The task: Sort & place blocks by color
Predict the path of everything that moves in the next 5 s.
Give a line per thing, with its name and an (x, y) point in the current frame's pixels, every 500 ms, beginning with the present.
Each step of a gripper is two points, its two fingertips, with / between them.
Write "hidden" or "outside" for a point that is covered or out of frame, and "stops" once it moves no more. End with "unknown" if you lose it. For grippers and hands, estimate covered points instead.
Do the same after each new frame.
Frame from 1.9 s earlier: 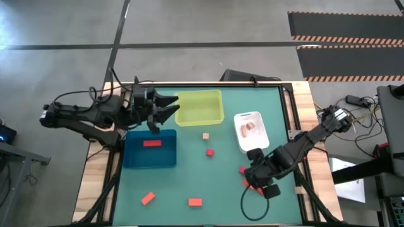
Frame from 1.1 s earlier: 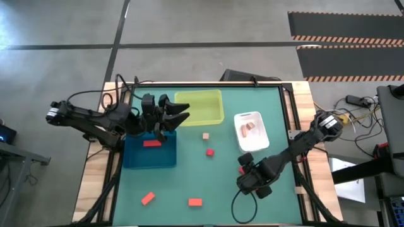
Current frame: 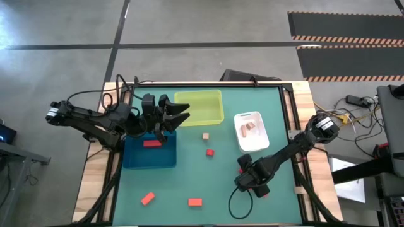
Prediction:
orange triangular block: (247, 184) (247, 184) (249, 183) (229, 163) (213, 146) (209, 130) (208, 124) (209, 125) (208, 127) stops
robot's left gripper: (189, 106)/(189, 114) (189, 106)/(189, 114) (189, 106)/(189, 114) (191, 108)/(192, 117) (194, 118)/(196, 127) (198, 122)/(199, 131) (205, 121)/(207, 129) (206, 119)/(208, 128) (208, 123)/(209, 130) stops
robot's right gripper: (251, 182)/(246, 174) (249, 183)/(245, 177) (247, 182)/(245, 177) (233, 166)/(233, 161) (213, 149)/(213, 145) (209, 128)/(208, 125) (209, 128)/(209, 125) (209, 130)/(208, 128) (208, 133)/(207, 130) (208, 133)/(207, 129) (212, 129)/(211, 124)

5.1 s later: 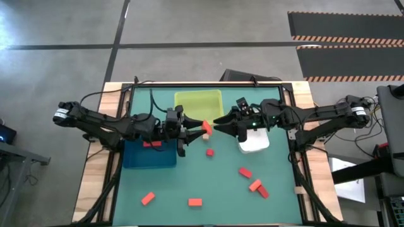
orange triangular block: (206, 128) (202, 116) (197, 104) (194, 97) hidden (189, 108) stops
robot's left gripper: (205, 123)/(206, 129) (199, 120)/(200, 126) (186, 99)/(189, 103) (193, 97)/(197, 100) (188, 104)/(192, 107) (187, 104)/(191, 107) (187, 105)/(190, 108) (186, 104)/(191, 108) (190, 102)/(195, 107) (192, 116)/(196, 122) (191, 122)/(192, 130)
robot's right gripper: (214, 128)/(213, 122) (223, 123)/(223, 118) (228, 120)/(227, 114) (228, 117)/(227, 112) (227, 115)/(228, 110) (227, 115)/(228, 110) (227, 114)/(228, 109) (227, 114)/(228, 109) (225, 118)/(227, 115) (214, 129)/(218, 126) (212, 138)/(219, 134)

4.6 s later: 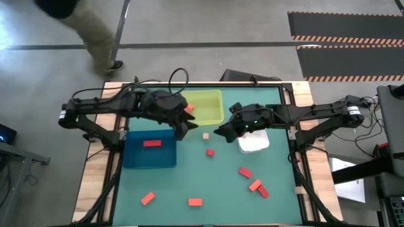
tan wooden cube: (206, 136) hidden hidden hidden (206, 136) (206, 136) (206, 136) (206, 136) (208, 136) (218, 132) (233, 129)
robot's left gripper: (194, 119)/(197, 126) (188, 120)/(189, 128) (166, 106)/(164, 117) (157, 103)/(156, 114) (159, 104)/(158, 115) (159, 104)/(158, 114) (159, 103)/(158, 114) (159, 103)/(158, 114) (160, 104)/(159, 115) (163, 104)/(163, 115) (165, 103)/(164, 114)
robot's right gripper: (214, 132)/(219, 128) (210, 139)/(218, 136) (203, 139)/(212, 137) (200, 137)/(209, 135) (201, 134)/(209, 132) (202, 136)/(210, 134) (203, 136)/(209, 134) (204, 137)/(208, 135) (204, 134)/(209, 133) (214, 131)/(218, 129) (228, 125)/(233, 123)

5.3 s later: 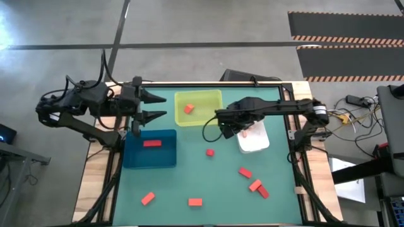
tan wooden cube: (242, 129) (246, 131) (250, 134) (254, 137) (253, 137) (252, 137) (252, 137) (252, 137) hidden hidden hidden
robot's left gripper: (167, 101)/(167, 112) (170, 97)/(171, 108) (173, 96)/(175, 106) (173, 95)/(176, 105) (173, 95)/(176, 105) (174, 97)/(176, 106) (193, 134)/(193, 143) (203, 145)/(201, 153) (213, 147)/(210, 154) (211, 149)/(209, 156) (210, 150)/(208, 157)
robot's right gripper: (238, 127)/(242, 125) (249, 132)/(253, 130) (252, 135)/(256, 133) (251, 136)/(255, 134) (250, 136)/(255, 135) (248, 137)/(255, 135) (239, 130)/(245, 127) (237, 128)/(243, 124) (241, 136)/(246, 133) (246, 134)/(252, 131) (246, 134)/(252, 131)

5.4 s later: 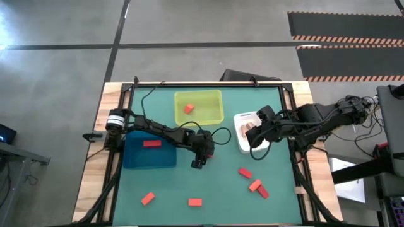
red cube: (210, 153) (199, 145) (177, 141) (160, 144) (163, 147) (166, 148) stops
robot's left gripper: (210, 151)/(209, 156) (205, 144)/(204, 149) (175, 138)/(174, 144) (156, 143)/(157, 148) (162, 146)/(162, 151) (166, 147)/(167, 152) (166, 147)/(167, 153) (167, 144)/(168, 151) (172, 135)/(174, 142) (173, 132)/(174, 139) (173, 132)/(174, 139)
robot's right gripper: (246, 134)/(252, 131) (246, 131)/(251, 127) (245, 129)/(251, 126) (243, 129)/(249, 126) (243, 129)/(249, 126) (243, 129)/(249, 126) (243, 129)/(249, 126) (237, 137)/(242, 135) (231, 161)/(237, 158) (239, 174)/(244, 169) (241, 178)/(245, 171)

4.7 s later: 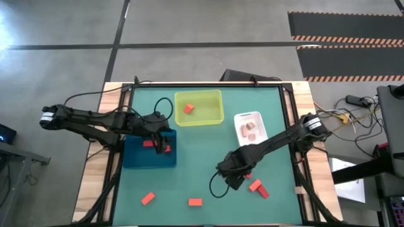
red rectangular block: (246, 172) (246, 172) (246, 172) hidden hidden hidden hidden (201, 137) (201, 136) stops
robot's left gripper: (173, 132)/(174, 139) (173, 132)/(174, 139) (172, 132)/(174, 139) (173, 132)/(174, 139) (174, 131)/(176, 138) (183, 126)/(184, 133) (187, 124)/(188, 131) (189, 129)/(188, 135) (195, 131)/(194, 137) (198, 133)/(196, 142) (203, 137)/(201, 145)
robot's right gripper: (240, 177)/(245, 171) (243, 177)/(247, 170) (245, 177)/(249, 170) (244, 177)/(247, 171) (243, 177)/(244, 173) (225, 160)/(228, 157) (205, 148)/(206, 145) (201, 140)/(201, 136) (201, 139)/(201, 135) stops

